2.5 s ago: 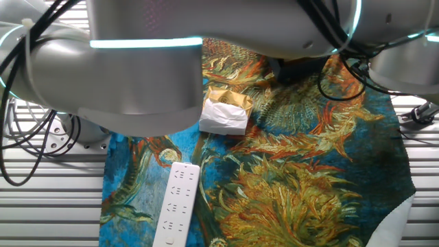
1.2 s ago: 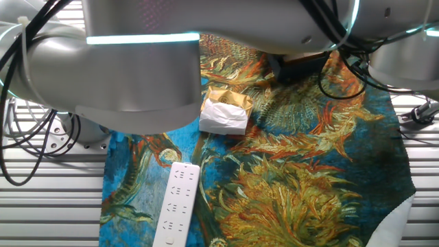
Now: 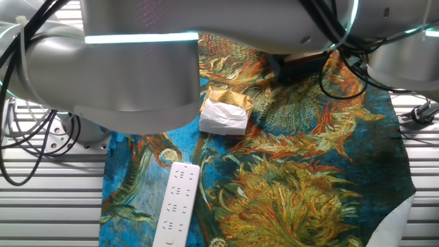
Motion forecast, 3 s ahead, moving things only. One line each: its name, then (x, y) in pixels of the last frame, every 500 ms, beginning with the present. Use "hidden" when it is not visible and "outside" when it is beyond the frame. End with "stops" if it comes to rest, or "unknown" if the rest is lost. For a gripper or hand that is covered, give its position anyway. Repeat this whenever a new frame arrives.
dark blue gift box lid with ribbon bow: (289, 32) (262, 32) stops

